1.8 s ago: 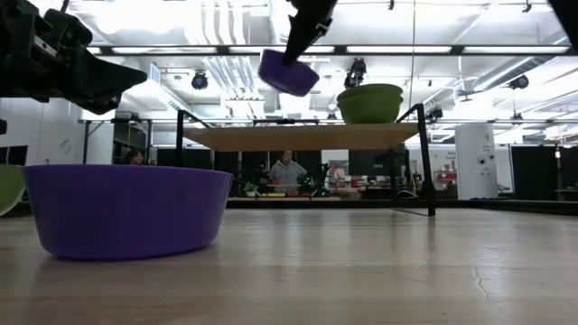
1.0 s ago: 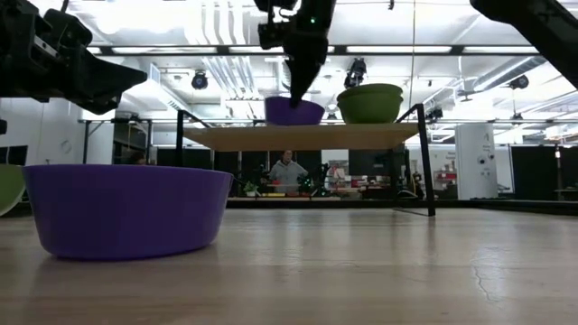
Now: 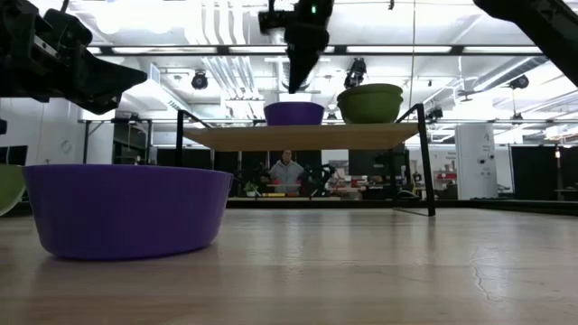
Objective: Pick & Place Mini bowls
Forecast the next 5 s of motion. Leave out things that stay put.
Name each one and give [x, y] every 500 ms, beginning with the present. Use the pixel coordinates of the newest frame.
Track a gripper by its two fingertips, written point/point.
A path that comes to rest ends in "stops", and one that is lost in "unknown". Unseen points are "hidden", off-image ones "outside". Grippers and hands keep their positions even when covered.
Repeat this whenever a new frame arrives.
robot's left gripper: [140, 82]/[140, 82] [140, 82]/[140, 82] [140, 78]/[140, 78] [141, 43]/[141, 43] [151, 27]/[151, 27] [171, 43]/[171, 43] [171, 54]/[169, 43] [14, 57]/outside outside outside outside
robot's right gripper: [291, 92]/[291, 92] [296, 6]/[296, 6] outside outside outside outside outside outside [422, 2]/[422, 2] stops

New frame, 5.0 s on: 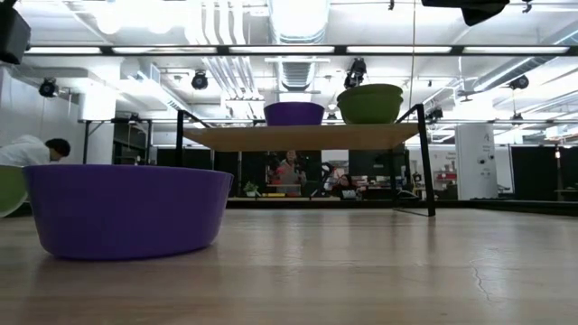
green bowl: [5, 190] [6, 187] [14, 153] [68, 51] [91, 20] [102, 11] [114, 2] [120, 1] [129, 0] hidden hidden
robot's right gripper: [422, 2]/[422, 2] [422, 2]/[422, 2] [422, 2]/[422, 2] outside outside outside outside outside outside outside outside

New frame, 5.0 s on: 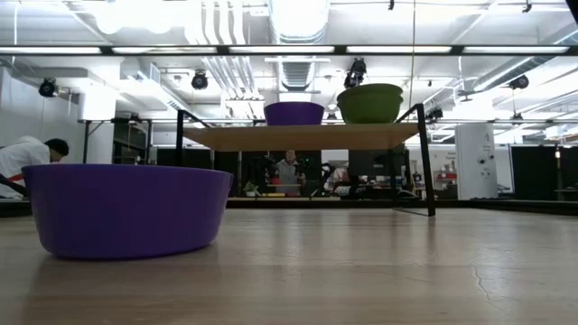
green bowl: hidden hidden hidden [201, 14] [244, 16] [295, 0] [318, 11] [340, 24] [359, 43] [365, 71] [365, 84]
robot's left gripper: outside outside outside outside [73, 56]/[60, 48] [89, 79]/[84, 76] [107, 57]/[106, 55] [121, 41]/[120, 35] stops
robot's right gripper: outside outside outside outside outside outside outside [333, 18]/[333, 18] [351, 38]/[351, 38] [354, 71]/[354, 71] [355, 83]/[355, 83]

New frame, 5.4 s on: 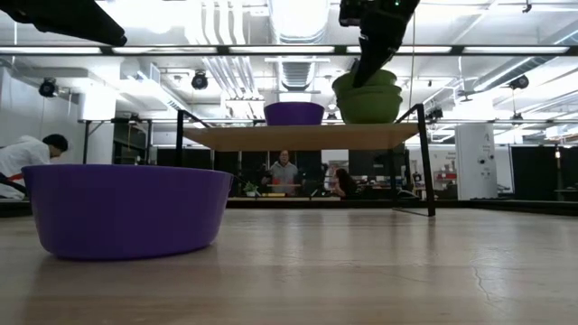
robot's left gripper: [122, 38]/[120, 32] [122, 38]/[121, 32] [122, 38]/[121, 32] [122, 38]/[121, 32] [121, 44]/[120, 38] [121, 46]/[120, 41] [121, 46]/[120, 41] [119, 46]/[117, 40] [112, 28]/[104, 19] [128, 36]/[124, 29] [135, 27]/[134, 25]
robot's right gripper: [355, 87]/[355, 87] [359, 89]/[359, 89] [359, 80]/[361, 82] [360, 73]/[361, 75] [354, 71]/[354, 73] [355, 74]/[355, 75] [354, 77]/[354, 78] [344, 58]/[344, 59] [332, 16]/[331, 19] [336, 38]/[332, 41] [315, 29]/[303, 33]

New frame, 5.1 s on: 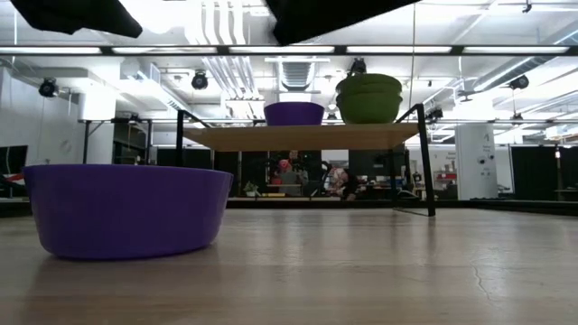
purple bowl: [127, 210] [127, 210] [149, 209] [199, 152] [249, 94] [281, 67] [286, 87] [289, 99] stops
robot's left gripper: [136, 27]/[135, 24] [137, 26]/[136, 24] [137, 26]/[136, 24] [136, 28]/[135, 25] [135, 26]/[135, 24] [135, 25]/[135, 23] [135, 25]/[135, 23] [135, 25]/[135, 23] [135, 28]/[134, 26] [129, 36]/[128, 34] [126, 77]/[125, 75]
robot's right gripper: [292, 38]/[276, 44] [201, 143]/[179, 136] [206, 236]/[192, 228] [240, 122]/[240, 122] [261, 51]/[261, 51] [280, 78]/[280, 78] [282, 94]/[282, 94] [287, 101]/[287, 101] [285, 91]/[285, 91] [267, 56]/[265, 58] [262, 41]/[259, 43]

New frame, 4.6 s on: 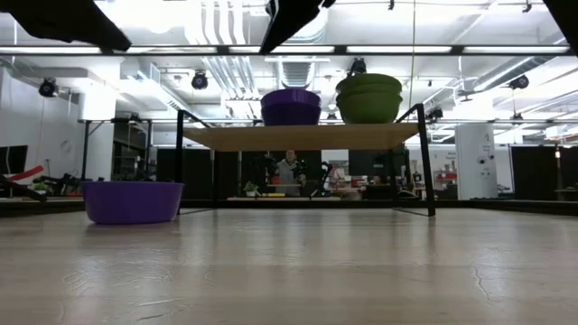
purple bowl: [133, 202] [133, 202] [133, 202] [133, 202] [133, 202] [134, 202] [131, 202] [139, 132] [147, 61] [154, 15] [163, 3]
robot's left gripper: [125, 41]/[124, 39] [131, 86]/[130, 83] [112, 143]/[109, 144] [113, 160]/[109, 163] [110, 158]/[104, 160] [112, 169]/[107, 172] [117, 183]/[112, 186] [118, 183]/[118, 183] [119, 26]/[119, 25] outside outside
robot's right gripper: [265, 51]/[263, 53] [263, 42]/[260, 44] [269, 44]/[265, 47] [273, 53]/[270, 55] [279, 67]/[275, 69] [280, 70]/[276, 72] [277, 69]/[274, 71] [281, 53]/[276, 57] outside outside outside

